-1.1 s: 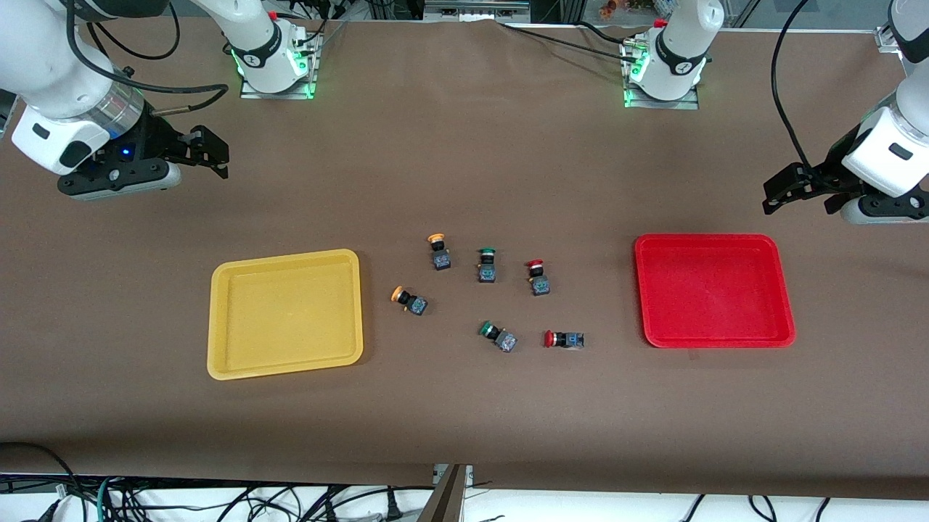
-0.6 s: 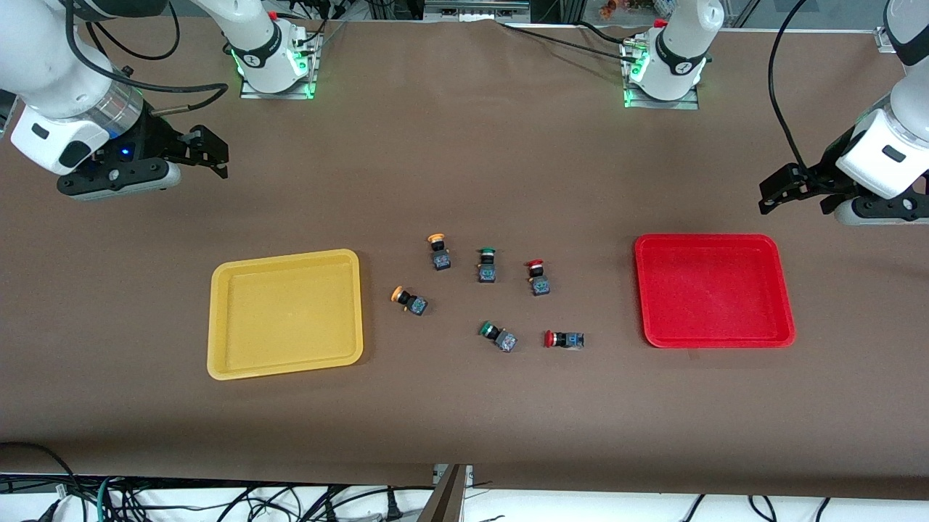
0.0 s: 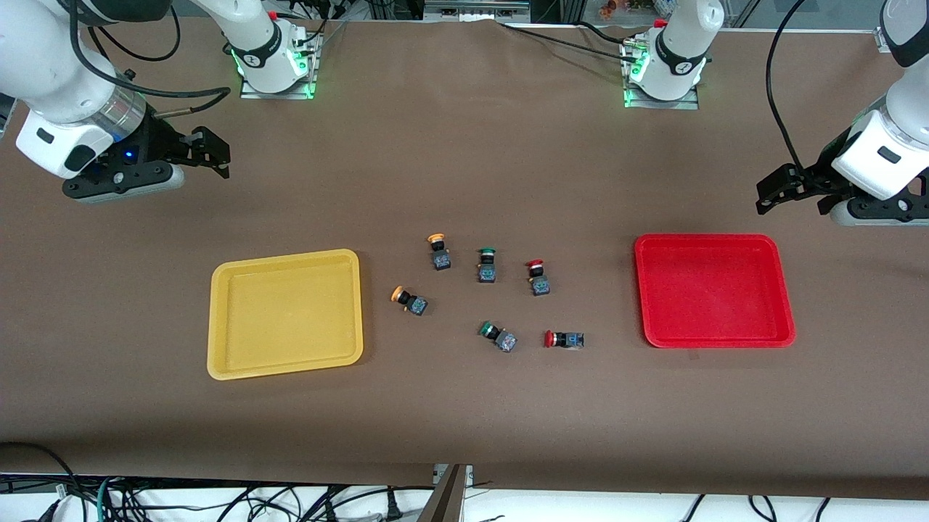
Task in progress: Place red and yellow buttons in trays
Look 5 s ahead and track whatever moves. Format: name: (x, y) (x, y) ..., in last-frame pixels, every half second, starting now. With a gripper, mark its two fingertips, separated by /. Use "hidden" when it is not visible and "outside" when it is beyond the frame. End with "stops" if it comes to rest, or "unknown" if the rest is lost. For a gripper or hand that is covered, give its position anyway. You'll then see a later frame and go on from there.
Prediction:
robot's left gripper: (760, 209)/(816, 209) (755, 210)/(811, 209) (674, 254)/(722, 256) (623, 309)/(670, 315) (564, 307)/(604, 320) (535, 281)/(574, 285) (525, 277)/(557, 280) (533, 283)/(550, 285) (626, 286)/(647, 290) (689, 285)/(707, 291) (671, 295)/(709, 310)
robot's right gripper: (168, 186)/(224, 175) (169, 186)/(225, 175) (170, 186)/(225, 175) (206, 207)/(257, 194) (337, 274)/(377, 255) (402, 303)/(433, 277) (406, 317)/(434, 292) (408, 314)/(422, 302) (349, 320)/(363, 307) (275, 332)/(292, 316) (315, 310)/(351, 289)

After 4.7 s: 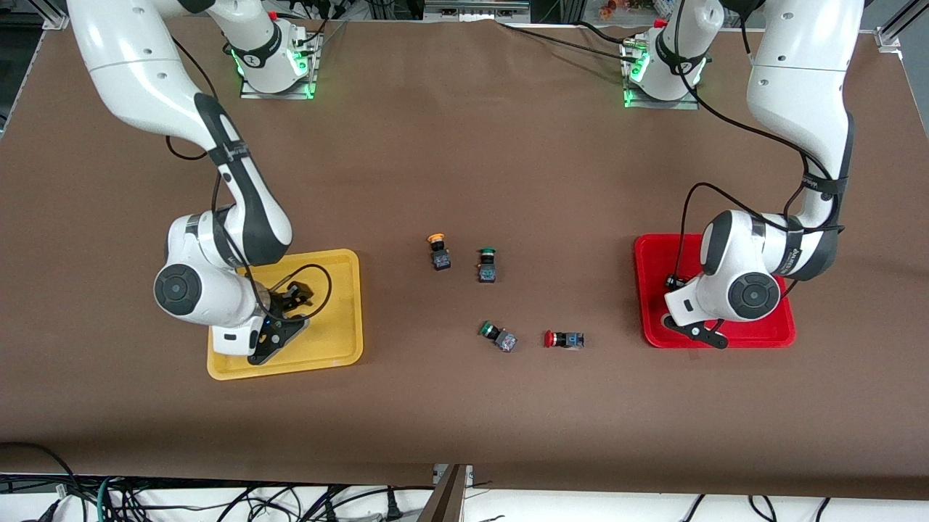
yellow-capped button: (438, 252) (438, 252) hidden hidden hidden (332, 304) stops
red-capped button: (565, 339) (565, 339) (565, 339) (565, 339) (565, 341) (566, 343) hidden (752, 293) (732, 292) (721, 291) (721, 291)
robot's left gripper: (675, 287)/(697, 295) (648, 304)/(692, 327) (601, 311)/(623, 349) (570, 318)/(579, 358) (567, 317)/(575, 352) (566, 331)/(571, 352) (639, 322)/(645, 336) (757, 289)/(766, 300) (736, 287)/(753, 310) (748, 230)/(790, 255) (768, 215)/(828, 225)
robot's right gripper: (277, 328)/(306, 304) (373, 285)/(410, 271) (420, 265)/(456, 260) (427, 260)/(444, 258) (373, 284)/(390, 280) (322, 309)/(341, 304) (302, 316)/(342, 305) (260, 274)/(308, 262) (193, 196)/(247, 187) (181, 186)/(235, 177) (163, 185)/(219, 177)

